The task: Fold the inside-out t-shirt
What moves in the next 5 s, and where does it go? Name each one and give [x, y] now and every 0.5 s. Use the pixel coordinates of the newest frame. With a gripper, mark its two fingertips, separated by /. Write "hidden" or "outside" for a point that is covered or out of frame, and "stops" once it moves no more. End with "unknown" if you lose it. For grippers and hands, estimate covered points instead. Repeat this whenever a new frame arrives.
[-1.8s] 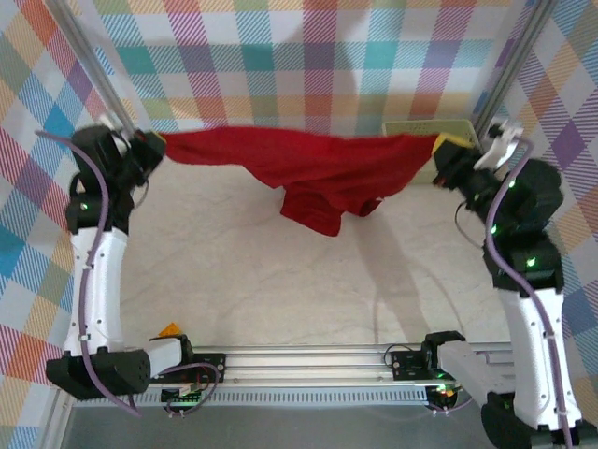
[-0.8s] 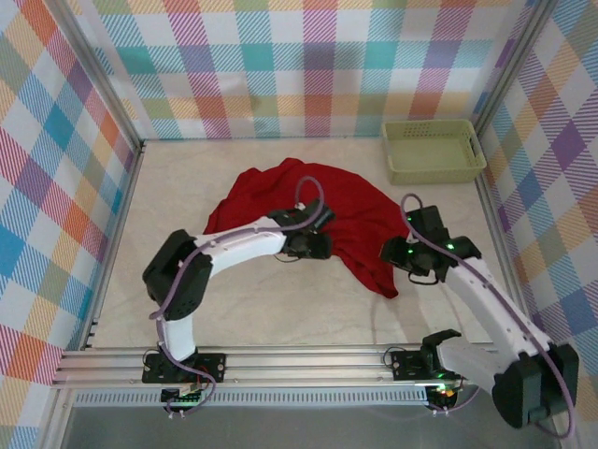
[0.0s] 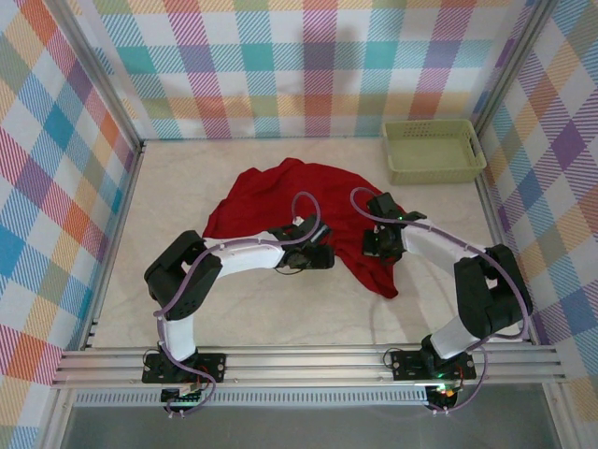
robot's left gripper: [307, 260]/[328, 259] [318, 260]/[339, 258] [318, 262]/[338, 259] [329, 260]/[347, 257] [342, 257]/[350, 256] [343, 257]/[345, 257] [334, 259]/[338, 259] [328, 258]/[334, 257] [327, 258]/[334, 258] [323, 256]/[330, 255] [230, 232]/[242, 226]
robot's right gripper: [372, 250]/[373, 251] [359, 245]/[375, 247] [366, 259]/[371, 260] [371, 244]/[371, 244] [375, 234]/[375, 235] [379, 226]/[395, 227] [362, 250]/[373, 252] [365, 247]/[375, 250] [364, 244]/[369, 246] [366, 243]/[367, 243] [370, 237]/[371, 237]

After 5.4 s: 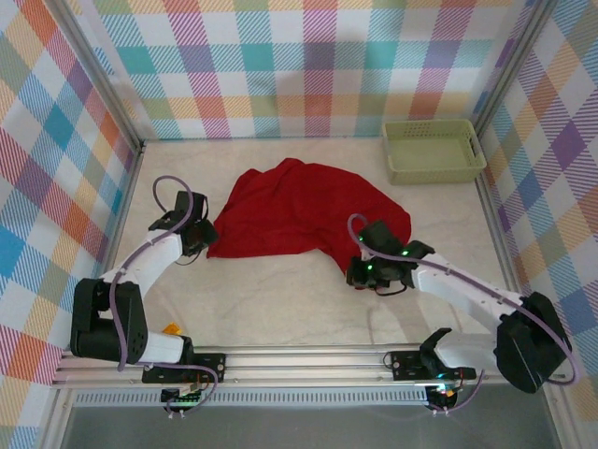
robot's left gripper: [196, 243]/[208, 235] [195, 243]/[209, 235] [289, 244]/[308, 245] [328, 281]/[344, 288] [336, 279]/[339, 281] [311, 285]/[311, 285] [308, 283]/[309, 283] stops
robot's right gripper: [349, 279]/[351, 279] [376, 265]/[389, 269] [382, 273]/[396, 279] [382, 279]/[391, 283] [388, 284]/[388, 284] [387, 297]/[388, 297] [373, 291]/[386, 293] [362, 291]/[373, 293] [368, 293]/[369, 293] [362, 317]/[364, 316] [361, 311]/[376, 312]

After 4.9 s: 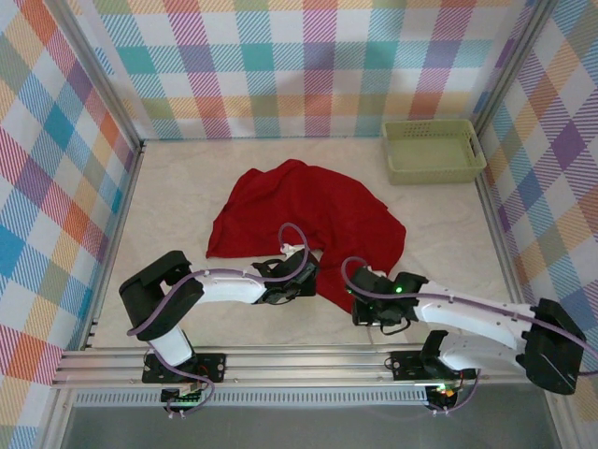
red t-shirt: [312, 224] [312, 223] [312, 221] [312, 220] [316, 221] [320, 222] [320, 221] [320, 218] [323, 205] [330, 185] [334, 190]
robot's left gripper: [308, 281]/[309, 281] [308, 281]/[309, 281] [305, 281]/[309, 281] [224, 252]/[247, 245] [202, 263]/[223, 256] [217, 262]/[234, 257] [217, 264]/[224, 262] [214, 259]/[214, 259] [194, 176]/[194, 176] [138, 109]/[138, 109] [184, 134]/[184, 134]
robot's right gripper: [359, 316]/[375, 316] [357, 312]/[369, 315] [367, 309]/[368, 309] [397, 282]/[398, 282] [416, 270]/[417, 271] [420, 262]/[421, 262] [428, 256]/[428, 256] [432, 245]/[432, 245] [456, 170]/[457, 170] [527, 88]/[527, 88] [449, 96]/[449, 96]

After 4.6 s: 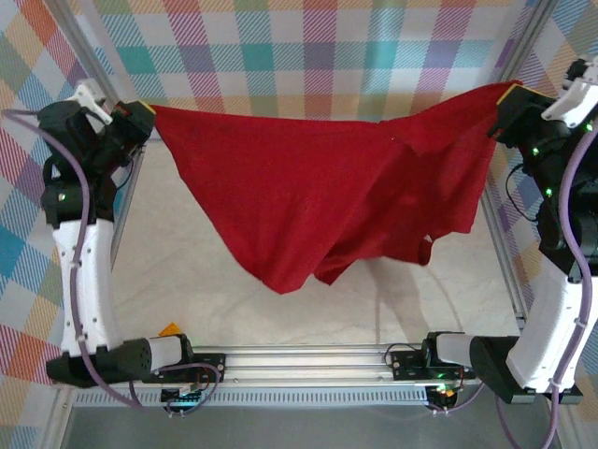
red t-shirt: [332, 181] [335, 192] [338, 203] [340, 212] [340, 213] [340, 214] [340, 214] [340, 214] [340, 214] [340, 214] [340, 202]
robot's left gripper: [147, 108]/[148, 108] [191, 143]/[191, 143] [234, 169]/[234, 169] [220, 158]/[235, 148] [247, 178]/[258, 173] [249, 184]/[263, 177] [247, 187]/[261, 179] [251, 177]/[256, 174] [244, 170]/[250, 167] [246, 180]/[252, 177] [250, 179]/[250, 179]
robot's right gripper: [513, 86]/[513, 87] [442, 110]/[442, 110] [428, 151]/[429, 151] [413, 128]/[413, 129] [406, 124]/[406, 124] [406, 128]/[407, 128] [406, 130]/[407, 130] stops

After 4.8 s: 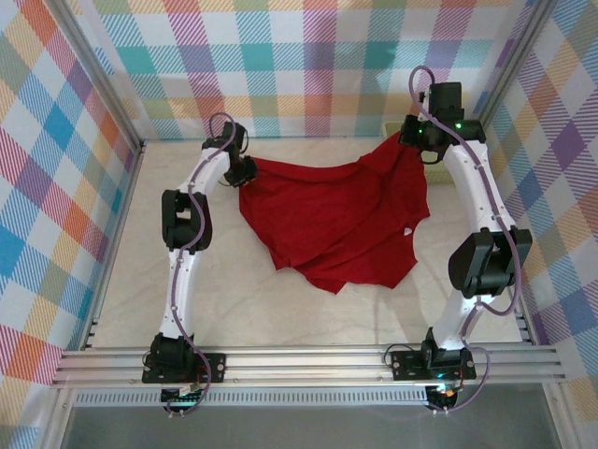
red t-shirt: [340, 214] [339, 184] [337, 155] [331, 142] [316, 150] [294, 73] [298, 175] [323, 243] [306, 194] [298, 90] [302, 138]
robot's left gripper: [248, 181]/[252, 179] [239, 153]/[239, 153] [152, 59]/[152, 59] [191, 94]/[192, 94] [184, 90]/[185, 89] outside [191, 195]/[191, 195] [156, 196]/[157, 196] [169, 105]/[169, 105] [127, 28]/[127, 28] [168, 111]/[168, 111]
robot's right gripper: [407, 133]/[408, 133] [420, 111]/[421, 112] [485, 63]/[486, 63] [452, 59]/[453, 59] [412, 47]/[412, 47] outside [399, 175]/[400, 176] [445, 173]/[446, 173] [416, 79]/[417, 79] outside [405, 112]/[406, 112]

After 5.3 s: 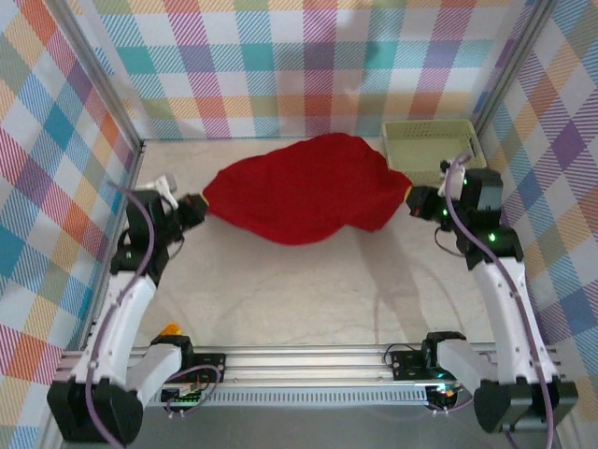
red t-shirt: [306, 190] [310, 223] [312, 239] [312, 239] [311, 241] [315, 250] [316, 250] [317, 250] [331, 256] [340, 259] [339, 259]
robot's left gripper: [202, 198]/[202, 197] [187, 269]/[188, 268] [176, 295]/[185, 278] [230, 249]/[246, 237] [232, 266]/[248, 255] [212, 242]/[233, 227] [225, 198]/[244, 189] [247, 199]/[247, 199] [304, 235]/[315, 236] [288, 244]/[306, 244] [298, 256]/[306, 256]
robot's right gripper: [408, 191]/[409, 191] [417, 278]/[418, 278] [424, 279]/[442, 300] [361, 218]/[382, 228] [353, 234]/[372, 243] [372, 260]/[389, 273] [372, 257]/[390, 269] [370, 248]/[389, 260] [376, 237]/[397, 248] [370, 226]/[391, 235] [355, 226]/[375, 232]

